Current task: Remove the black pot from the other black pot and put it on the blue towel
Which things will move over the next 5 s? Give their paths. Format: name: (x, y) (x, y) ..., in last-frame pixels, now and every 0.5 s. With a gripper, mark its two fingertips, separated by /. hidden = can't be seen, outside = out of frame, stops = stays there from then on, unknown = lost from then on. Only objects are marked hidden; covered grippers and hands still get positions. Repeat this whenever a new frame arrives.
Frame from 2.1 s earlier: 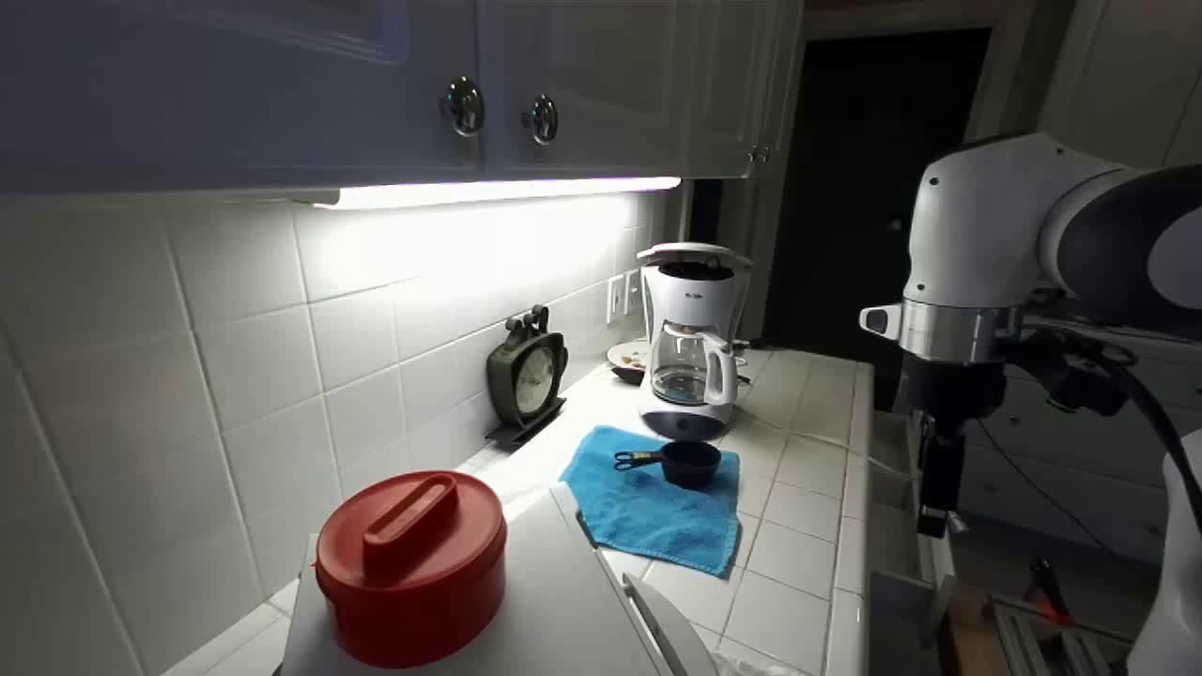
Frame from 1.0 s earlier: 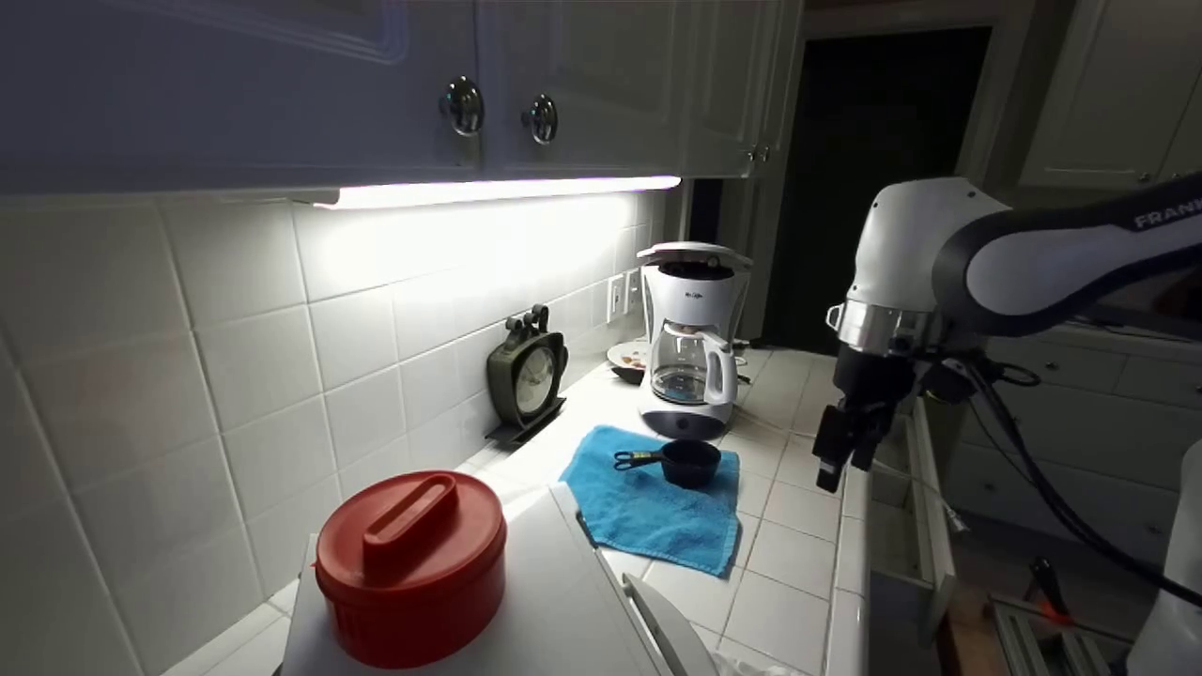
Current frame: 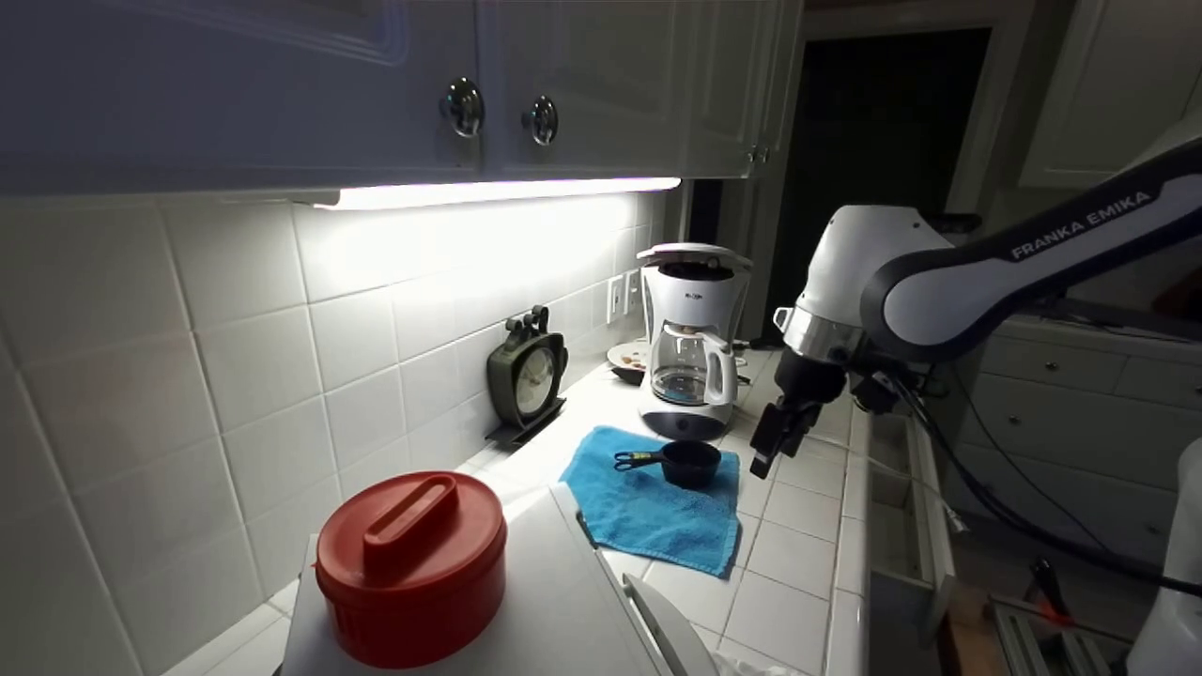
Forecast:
gripper: (786, 452)/(758, 473) (741, 441)/(719, 464) (693, 429)/(680, 459) (662, 428)/(656, 461) (636, 436)/(633, 464) (626, 452)/(624, 469) (624, 453)/(623, 463) (627, 449)/(626, 459) (630, 447)/(627, 456) (630, 440)/(627, 449) (640, 432)/(636, 441)

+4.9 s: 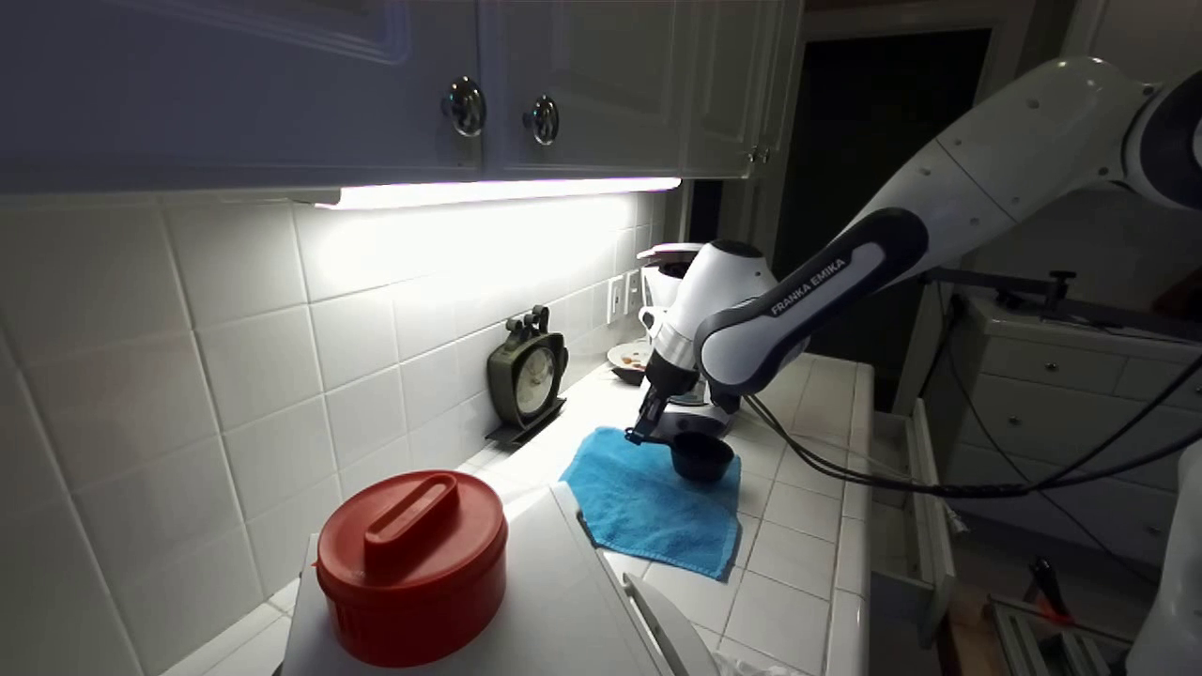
black pot with yellow-marked handle: (695, 453) (700, 456) (699, 464) (699, 464) (699, 464) (699, 465) (699, 460) (704, 451) (699, 466) (680, 501) (671, 510)
gripper: (638, 432)/(635, 441) (644, 436)/(640, 445) (643, 441)/(642, 444) (648, 434)/(642, 448) (653, 440)/(648, 453) (654, 445)/(651, 453) (652, 433)/(649, 442) (659, 424)/(656, 432) (656, 423)/(653, 432) (636, 454)/(635, 456) (640, 448)/(629, 467)

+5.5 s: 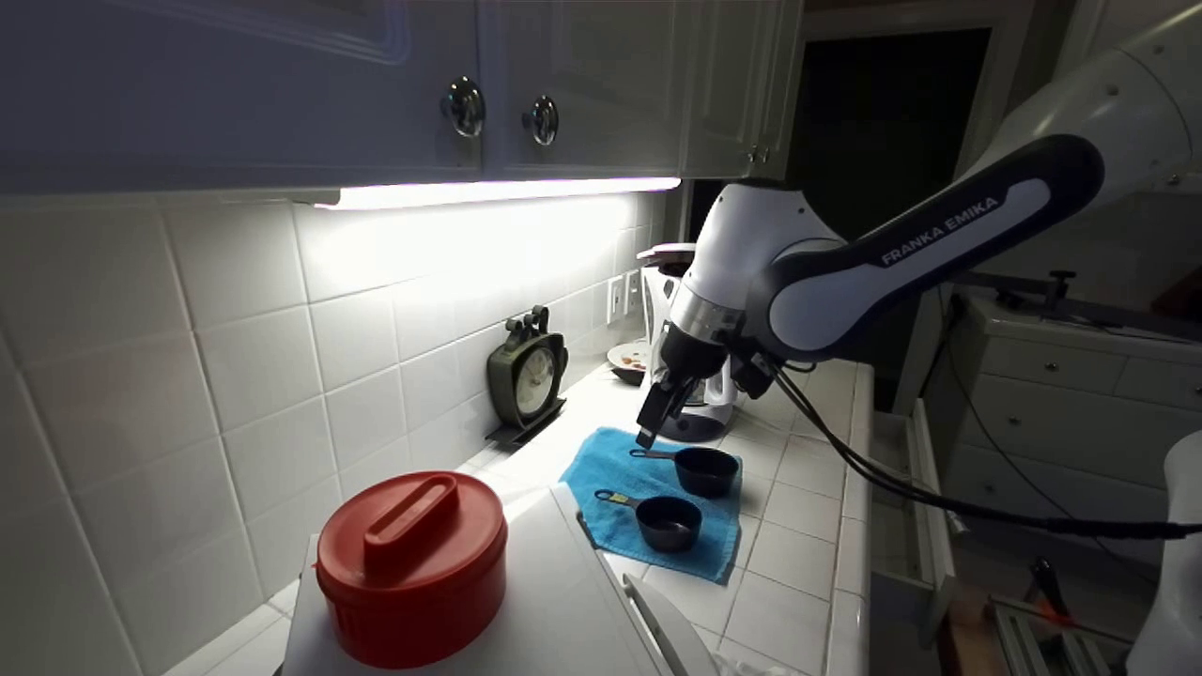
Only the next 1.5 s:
gripper: (671, 415)/(645, 443) (714, 407)/(681, 427) (734, 405)/(698, 422) (737, 406)/(702, 424)

